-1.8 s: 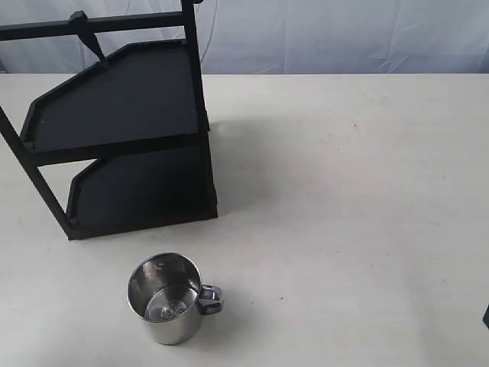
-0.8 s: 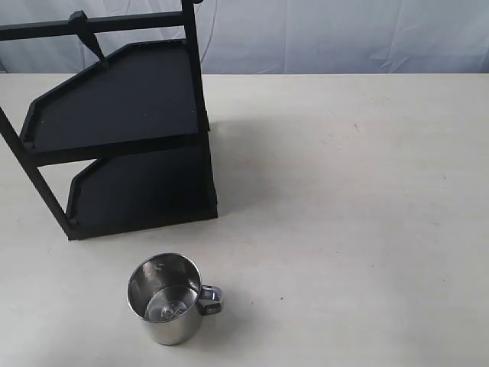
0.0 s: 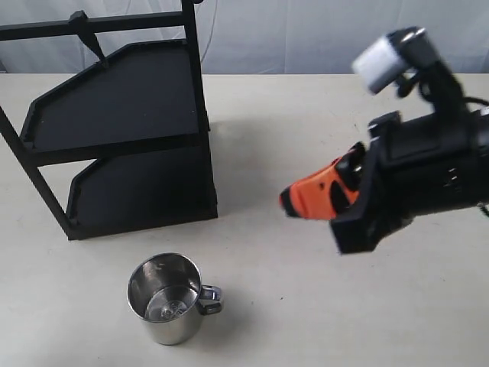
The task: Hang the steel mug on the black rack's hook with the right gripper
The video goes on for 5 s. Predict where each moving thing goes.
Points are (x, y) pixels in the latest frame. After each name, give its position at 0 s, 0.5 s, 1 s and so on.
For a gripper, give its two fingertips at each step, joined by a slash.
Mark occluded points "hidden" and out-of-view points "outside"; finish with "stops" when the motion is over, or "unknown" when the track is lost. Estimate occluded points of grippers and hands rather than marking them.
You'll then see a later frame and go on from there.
steel mug: (169, 298) (169, 298) (169, 298) (168, 297) (168, 297) (169, 296) (169, 297) (170, 313) (125, 245) (79, 180) (97, 121)
robot's right gripper: (289, 198)/(289, 198) (151, 305)/(176, 247) (157, 342)/(167, 302) (194, 339)/(194, 339) (212, 296)/(212, 296) (238, 283)/(251, 252) (169, 283)/(205, 249) (191, 290)/(198, 283) (158, 220)/(160, 218) (117, 169)/(121, 168) (149, 102)/(152, 101)

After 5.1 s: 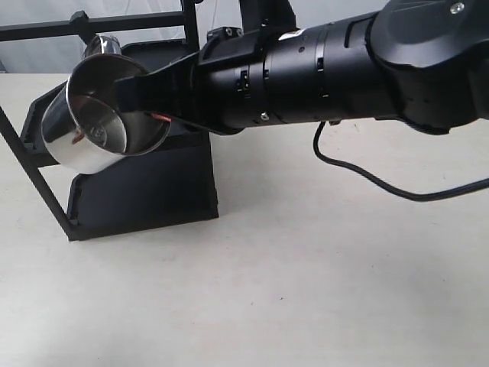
steel mug: (105, 110) (98, 118) (107, 119) (112, 123) (109, 128) (115, 127) (121, 126) (123, 126) stops
robot's right gripper: (149, 102)/(153, 102) (140, 105)/(143, 105) (151, 103)/(154, 103) (149, 120)/(152, 120) (149, 121)/(152, 121) (146, 124)/(158, 122) (142, 126)/(164, 122) (169, 98)/(189, 90) (311, 116)/(311, 116) (339, 153)/(339, 153) outside

